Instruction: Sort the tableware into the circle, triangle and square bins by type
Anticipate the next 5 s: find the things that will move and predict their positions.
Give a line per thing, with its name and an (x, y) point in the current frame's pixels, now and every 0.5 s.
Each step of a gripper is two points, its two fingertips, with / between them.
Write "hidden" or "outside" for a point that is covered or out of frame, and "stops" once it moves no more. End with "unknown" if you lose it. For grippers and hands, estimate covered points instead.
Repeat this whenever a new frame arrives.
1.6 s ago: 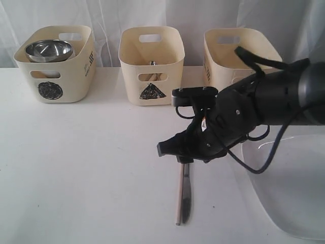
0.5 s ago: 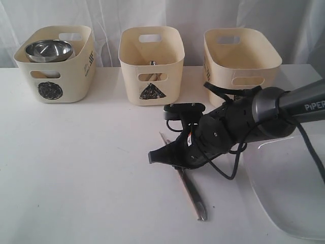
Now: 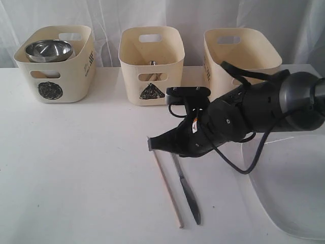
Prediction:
metal table knife: (183, 181) (183, 181) (183, 181) (186, 180) (184, 155) (190, 30) (170, 33) (168, 49) hidden hidden hidden
robot's right gripper: (176, 150)/(176, 150) (169, 155)/(186, 152) (166, 160)/(183, 155) (171, 161)/(175, 160) (169, 132)/(174, 131) (197, 2)/(201, 5) (173, 3)/(177, 5) (165, 23)/(176, 26) (173, 73)/(183, 69) (144, 159)/(162, 149) (149, 176)/(168, 166)

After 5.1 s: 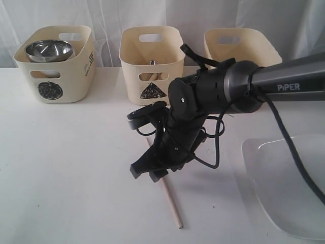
wooden chopstick: (164, 182) (161, 174) (175, 111) (186, 28) (168, 27) (161, 47) (161, 61) stops
robot's right gripper: (150, 179)/(169, 168) (153, 191)/(164, 184) (174, 86)/(177, 86) (185, 22)/(188, 23) (164, 21)/(167, 22) (153, 39)/(163, 40) (159, 50)/(171, 48) (201, 76)/(215, 72) (294, 208)/(307, 184) (287, 239)/(300, 206) outside/(290, 226)

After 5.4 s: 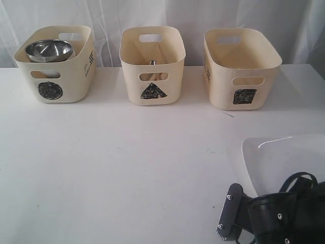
white square plate: (302, 185) (303, 169) (297, 119) (291, 68) (276, 33) (247, 29) (236, 42) (231, 54) (229, 56) stops
robot's right gripper: (287, 237)/(289, 230) (286, 198)/(288, 195) (284, 154)/(287, 152) (263, 75)/(266, 73) outside outside (197, 8)/(199, 7) (197, 14)/(205, 10) (216, 4)/(224, 1) (262, 83)/(262, 83) outside

